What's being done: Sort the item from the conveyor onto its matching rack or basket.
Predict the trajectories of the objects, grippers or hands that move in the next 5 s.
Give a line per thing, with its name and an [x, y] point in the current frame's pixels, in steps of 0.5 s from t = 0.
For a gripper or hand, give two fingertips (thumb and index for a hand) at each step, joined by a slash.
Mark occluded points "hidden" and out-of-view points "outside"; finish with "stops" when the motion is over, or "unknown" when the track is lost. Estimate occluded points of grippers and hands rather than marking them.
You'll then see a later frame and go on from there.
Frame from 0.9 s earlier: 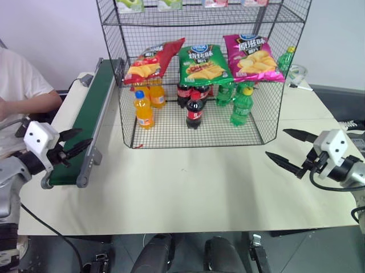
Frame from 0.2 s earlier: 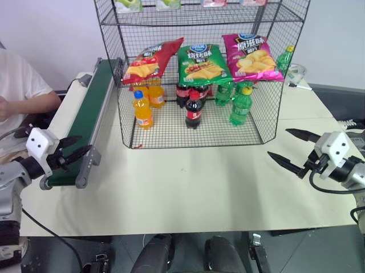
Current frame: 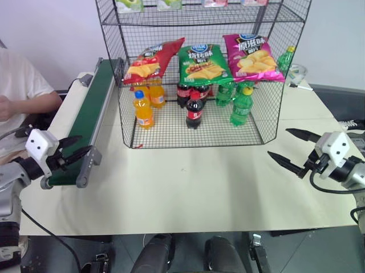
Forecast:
red chip bag: [152, 61] [152, 61] [152, 61] [135, 54] [89, 52] [85, 60] [92, 70] [98, 81] [92, 93] [87, 106] [80, 122]
left gripper: [82, 136]/[92, 146] [82, 134]/[92, 143] [82, 131]/[92, 141] [83, 128]/[94, 137] [85, 124]/[96, 134] [73, 127]/[86, 136] [58, 131]/[73, 140] [43, 141]/[60, 147] [33, 156]/[54, 168] [23, 172]/[48, 188] [36, 173]/[58, 189]
right gripper: [285, 129]/[267, 151] [284, 130]/[266, 151] [284, 129]/[266, 151] [283, 126]/[265, 149] [278, 124]/[261, 147] [252, 130]/[238, 154] [221, 139]/[211, 163] [192, 150]/[187, 177] [191, 147]/[187, 174] stops
human hand on the left: outside outside [112, 66]/[129, 75] [97, 43]/[108, 52] [66, 33]/[74, 40] outside outside outside outside outside outside
human hand on the right: [1, 96]/[3, 103] [4, 94]/[1, 100] outside outside [23, 75]/[9, 85] [19, 79]/[6, 88] [15, 83]/[3, 93] [9, 88]/[1, 96] outside outside outside

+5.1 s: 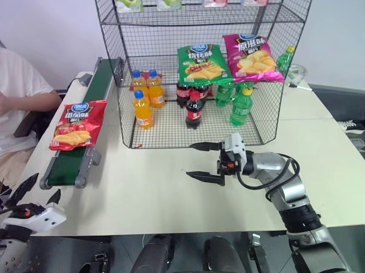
red chip bag: [79, 125] [71, 144] [63, 165] [63, 164] [64, 160] [81, 128] [124, 77] [138, 68] [140, 63] [142, 63] [143, 64]
left gripper: [38, 173]/[60, 189] [41, 170]/[62, 185] [43, 169]/[63, 184] [49, 165]/[61, 175] [54, 161]/[59, 165] [73, 126]/[76, 129] [115, 72]/[117, 75] [136, 67]/[138, 70] [137, 56]/[143, 64] [132, 45]/[151, 68] [139, 64]/[153, 85]
right gripper: [189, 146]/[185, 173] [189, 144]/[185, 171] [190, 144]/[186, 171] [194, 142]/[189, 169] [199, 140]/[193, 166] [214, 128]/[204, 152] [238, 106]/[218, 126] [235, 107]/[215, 127] [235, 106]/[216, 127] [239, 102]/[218, 122] [238, 104]/[217, 123]

